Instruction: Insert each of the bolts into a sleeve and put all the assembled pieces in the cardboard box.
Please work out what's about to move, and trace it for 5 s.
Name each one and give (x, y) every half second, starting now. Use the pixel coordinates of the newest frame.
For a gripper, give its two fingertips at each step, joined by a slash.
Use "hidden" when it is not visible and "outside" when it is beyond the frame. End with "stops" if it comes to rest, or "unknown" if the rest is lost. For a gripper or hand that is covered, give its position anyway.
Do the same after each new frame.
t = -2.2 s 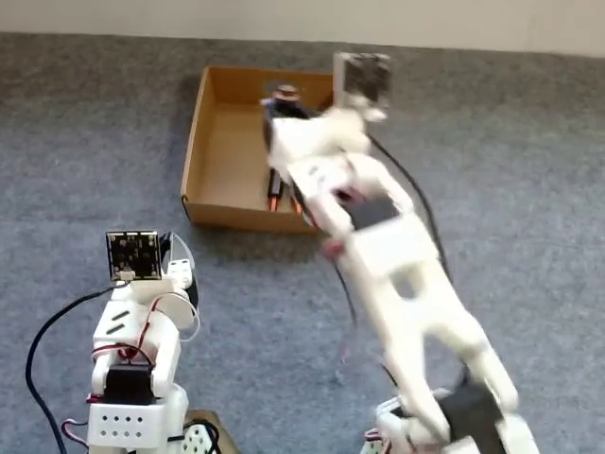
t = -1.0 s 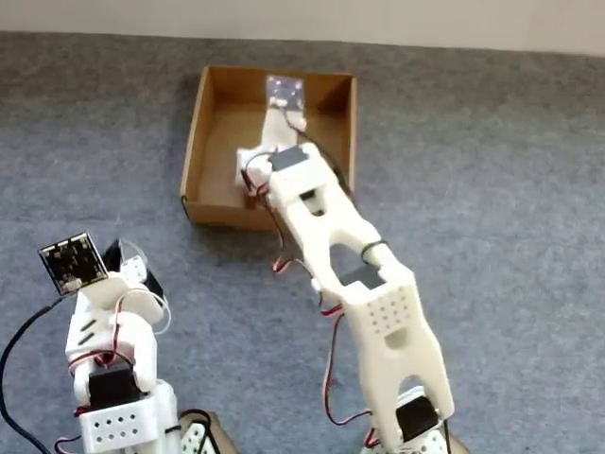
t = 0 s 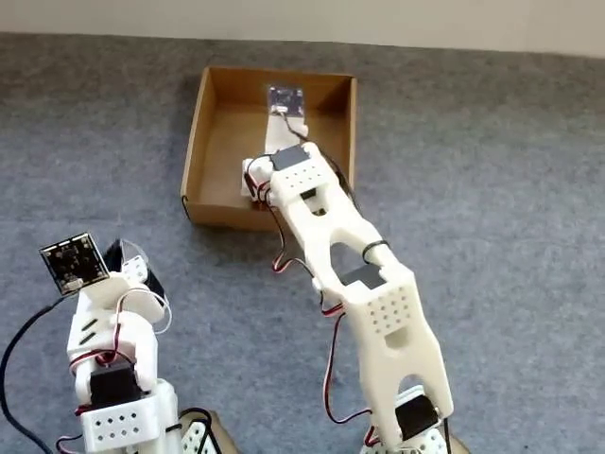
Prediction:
left gripper: (119, 239)/(112, 244) (119, 239)/(112, 244) (119, 239)/(112, 244) (124, 238)/(117, 242) (124, 238)/(117, 242) (124, 238)/(117, 242) (123, 236)/(116, 240) (122, 234)/(116, 239) (123, 234)/(116, 239) (130, 237)/(123, 242) (142, 244)/(134, 247)
right gripper: (254, 185)/(270, 185) (254, 185)/(271, 185) (252, 184)/(273, 185) (250, 162)/(270, 164) (232, 187)/(249, 187) (255, 179)/(271, 180) (266, 157)/(283, 159) (289, 160)/(305, 162) (321, 183)/(336, 184) (352, 223)/(364, 225) (361, 261)/(369, 262)

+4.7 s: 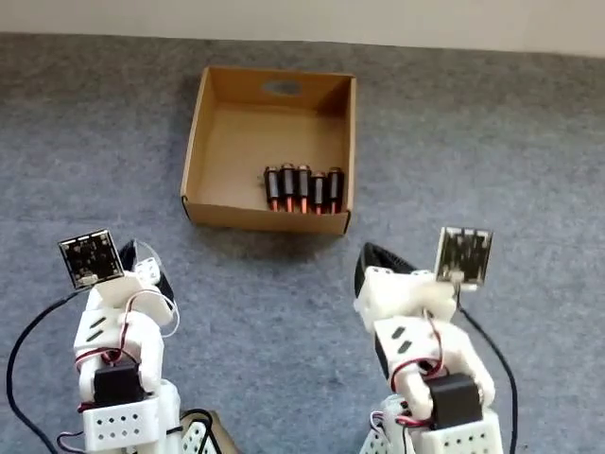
left gripper: (134, 239)/(127, 244) (147, 248)/(139, 250) (177, 295)/(168, 294) (176, 305)/(168, 304) (176, 314)/(167, 313) (176, 322)/(166, 321) stops
right gripper: (365, 244)/(373, 246) (359, 272)/(367, 273) (359, 271)/(367, 272) (360, 288)/(367, 289) (360, 304)/(368, 305) (360, 317)/(369, 318) stops

